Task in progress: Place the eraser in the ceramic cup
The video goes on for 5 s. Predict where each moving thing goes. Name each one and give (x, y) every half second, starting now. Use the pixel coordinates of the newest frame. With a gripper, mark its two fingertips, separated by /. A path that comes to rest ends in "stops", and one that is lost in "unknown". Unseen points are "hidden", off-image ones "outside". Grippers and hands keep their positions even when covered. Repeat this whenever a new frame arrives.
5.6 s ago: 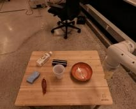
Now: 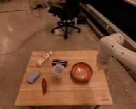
robot's right gripper: (97, 71)/(95, 64) (100, 71)/(97, 63) (98, 69)/(95, 62) (94, 69)/(91, 61) (92, 67)/(89, 60) (88, 65)/(85, 59) (86, 64)/(83, 58) (82, 64)/(78, 58) (79, 64)/(75, 58) (77, 63)/(73, 57) (73, 63)/(69, 57)

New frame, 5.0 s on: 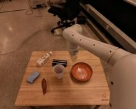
robot's right gripper: (73, 63)/(69, 57) (72, 63)/(69, 57) (70, 62)/(67, 57) (71, 63)/(67, 58) (70, 61)/(66, 56) (70, 63)/(66, 58) (68, 63)/(65, 59) (67, 63)/(63, 59) (65, 64)/(61, 59) (66, 64)/(62, 61) (66, 65)/(62, 62)

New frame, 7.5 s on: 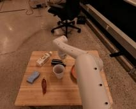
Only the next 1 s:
robot's right gripper: (65, 65)/(61, 61) (65, 65)/(61, 61) (66, 65)/(59, 58)

